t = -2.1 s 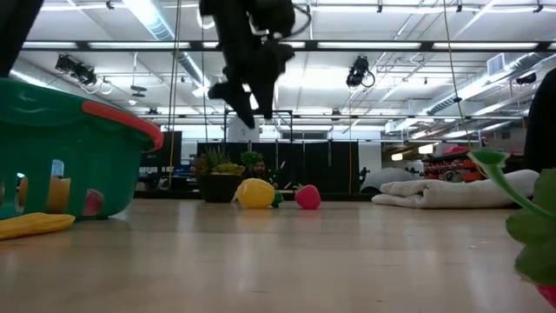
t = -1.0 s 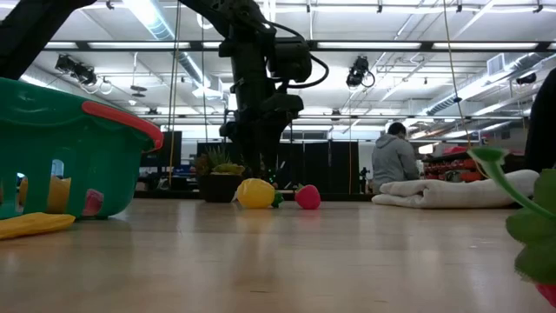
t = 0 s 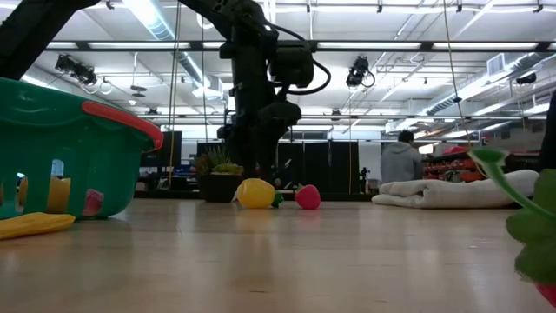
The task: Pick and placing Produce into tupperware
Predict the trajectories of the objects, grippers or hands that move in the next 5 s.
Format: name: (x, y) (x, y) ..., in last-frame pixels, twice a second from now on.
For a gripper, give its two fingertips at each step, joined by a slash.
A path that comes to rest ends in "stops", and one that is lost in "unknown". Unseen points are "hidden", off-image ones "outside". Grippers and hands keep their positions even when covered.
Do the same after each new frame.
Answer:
yellow toy pineapple: (258, 194) (258, 194) (258, 194) (259, 194) (256, 177) (243, 104) (231, 32) hidden hidden (66, 172) (42, 187)
green basket with red handles: (66, 151) (66, 151) (66, 151) (66, 151) (66, 151) (66, 151) (67, 151) (71, 149) (76, 150) (81, 151) (85, 151)
robot's left gripper: (252, 176)/(266, 175) (249, 179)/(269, 177) (247, 188)/(268, 188) (248, 194)/(266, 195) (245, 190)/(257, 190) (231, 112)/(237, 106) (185, 24)/(193, 5) (69, 85)/(84, 79) (66, 156)/(86, 148) (70, 156)/(94, 144) (133, 89)/(155, 63)

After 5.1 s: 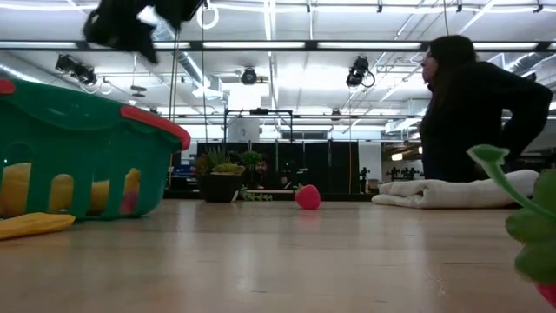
red toy strawberry: (308, 197) (308, 197) (308, 197) (308, 197) (308, 197) (308, 197) (308, 197) (309, 197) (309, 197) (307, 169) (237, 105)
robot's left gripper: (156, 65)/(177, 35) (237, 75)/(256, 55) (277, 163)/(301, 150) (297, 184)/(319, 170) (294, 186)/(315, 173) (289, 188)/(311, 176) (286, 194)/(307, 184) (294, 198)/(313, 188) (300, 196)/(311, 191) (316, 178)/(316, 178) (271, 90)/(271, 90)

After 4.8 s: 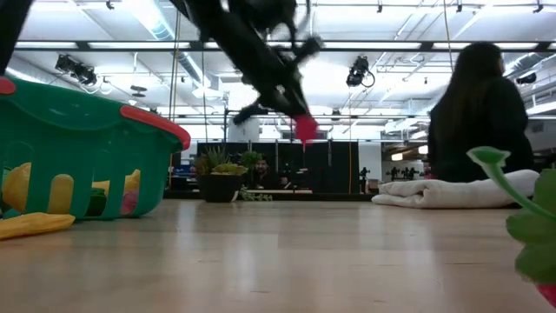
yellow toy pineapple: (43, 190) (43, 190) (43, 190) (43, 190) (42, 190) (39, 190) (39, 190) (35, 189) (30, 187) (22, 187) (16, 187)
red toy strawberry: (305, 128) (135, 70) (123, 117) (111, 164) (105, 195) (106, 197) (106, 197) (93, 196) (79, 195) (73, 195) (68, 196)
green basket with red handles: (85, 151) (85, 151) (85, 151) (85, 151) (86, 151) (88, 150) (89, 150) (76, 152) (64, 155) stops
robot's left gripper: (312, 123)/(312, 123) (159, 78)/(160, 78) (105, 89)/(105, 89) (118, 142)/(118, 142) (108, 147)/(125, 148) (131, 62)/(153, 54) outside outside (4, 166)/(42, 154) outside outside

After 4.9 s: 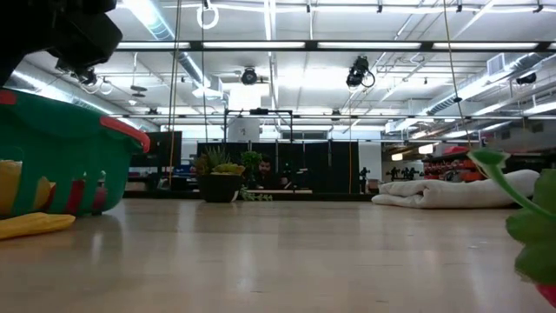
red toy strawberry: (68, 196) (68, 196) (68, 196) (61, 193) (71, 193) (66, 195) (57, 194) hidden hidden (54, 194) (54, 194)
long yellow toy vegetable: (31, 225) (31, 225) (31, 225) (31, 225) (31, 225) (31, 225) (31, 225) (31, 225) (37, 214) (84, 84) (48, 48)
robot's left gripper: outside outside outside/(19, 162) (16, 183)/(52, 177) (78, 165)/(119, 144) (91, 142)/(125, 120) (44, 190)/(73, 186) (27, 205)/(54, 207) (23, 232)/(40, 234) (62, 71)/(62, 71) (74, 44)/(74, 44)

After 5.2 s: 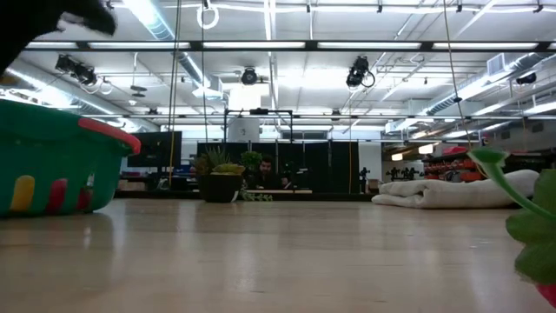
red radish with green leaves: (537, 235) (537, 235) (537, 235) (537, 235) (537, 235) (537, 235) (537, 235) (537, 235) (530, 235) (511, 237) hidden
robot's left gripper: outside outside (16, 98)/(48, 102) (147, 56)/(162, 51) (191, 40)/(205, 32) (222, 24)/(236, 11) (222, 17)/(236, 2) (222, 16)/(237, 1) (223, 16)/(236, 2) outside outside
robot's right gripper: outside outside outside outside/(397, 9) outside outside outside/(392, 95) outside/(414, 240) outside/(439, 237) (264, 96)/(264, 97) outside

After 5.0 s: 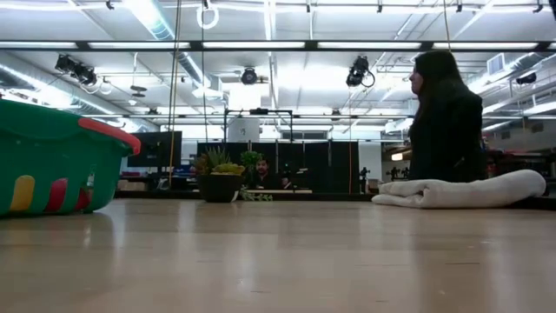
red radish with green leaves: hidden (81, 6) hidden hidden hidden (83, 181) stops
robot's left gripper: outside outside outside outside outside outside outside outside (136, 3)/(136, 1) (133, 16)/(133, 14) (150, 48)/(149, 46)
robot's right gripper: outside outside (77, 101)/(77, 101) (92, 126)/(92, 126) (81, 115)/(90, 125) outside outside outside outside outside outside/(455, 7)

